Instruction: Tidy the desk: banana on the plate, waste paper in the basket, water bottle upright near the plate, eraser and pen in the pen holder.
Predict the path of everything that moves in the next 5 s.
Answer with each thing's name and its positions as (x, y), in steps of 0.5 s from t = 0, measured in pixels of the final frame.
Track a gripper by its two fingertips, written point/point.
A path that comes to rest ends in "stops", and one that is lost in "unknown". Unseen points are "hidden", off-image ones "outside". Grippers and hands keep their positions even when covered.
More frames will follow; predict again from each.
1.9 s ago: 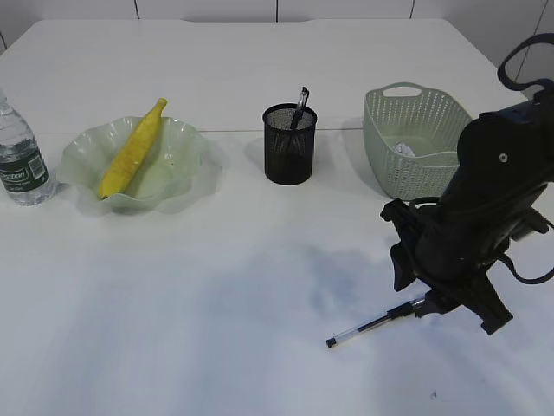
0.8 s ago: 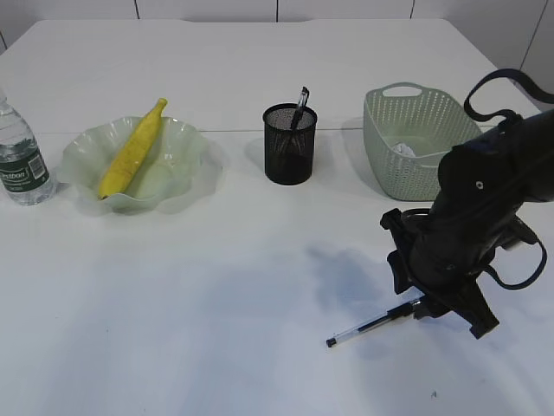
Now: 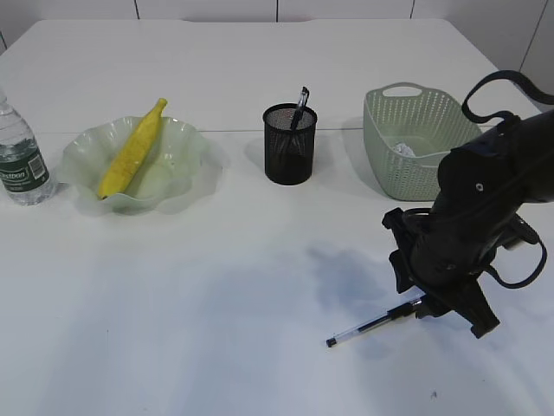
clear pen with black grip: (380, 320) (380, 320) (380, 320) (380, 320) (380, 320) (380, 320) (380, 320) (380, 320) (375, 307) (366, 284) (357, 262)
robot's right gripper: (404, 293)/(423, 316) (408, 295)/(427, 317) (407, 299)/(426, 321) (404, 304)/(423, 325) (401, 302)/(420, 324) (393, 303)/(409, 327) (394, 308)/(404, 323) (396, 313)/(400, 319) (397, 294)/(402, 299) (385, 279)/(389, 283) (364, 248)/(368, 251)

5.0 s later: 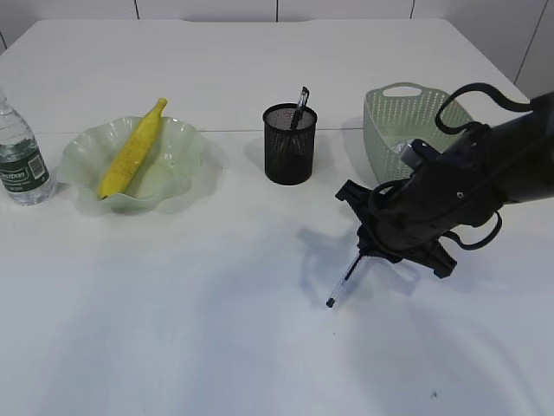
clear pen with black grip: (357, 262) (346, 188) (335, 114) (311, 80) (287, 46) (284, 38) (283, 48) (278, 69) (279, 75) (279, 86) (279, 96)
robot's right gripper: (364, 248)/(368, 251) (342, 184)/(347, 186) (330, 99)/(335, 100) (303, 22)/(308, 20) (271, 26)/(275, 24) (266, 16)/(271, 14) (279, 32)/(283, 31) (272, 57)/(276, 56) (272, 64)/(275, 63) (271, 82)/(275, 81) (271, 84)/(275, 83)

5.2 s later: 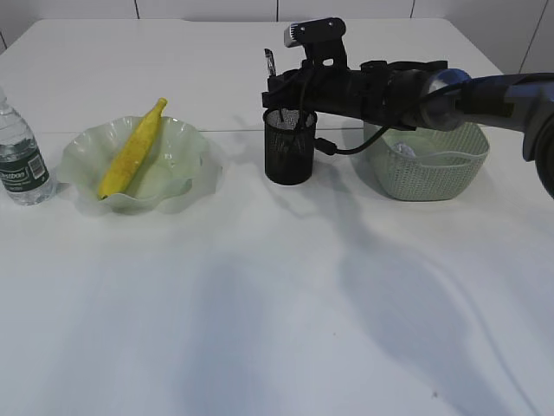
clear pen with black grip: (279, 100) (280, 115) (281, 125) stops
robot's right gripper: (271, 84)/(275, 83) (270, 86)/(276, 84) (268, 87)/(277, 84) (265, 59)/(275, 56) outside outside stops

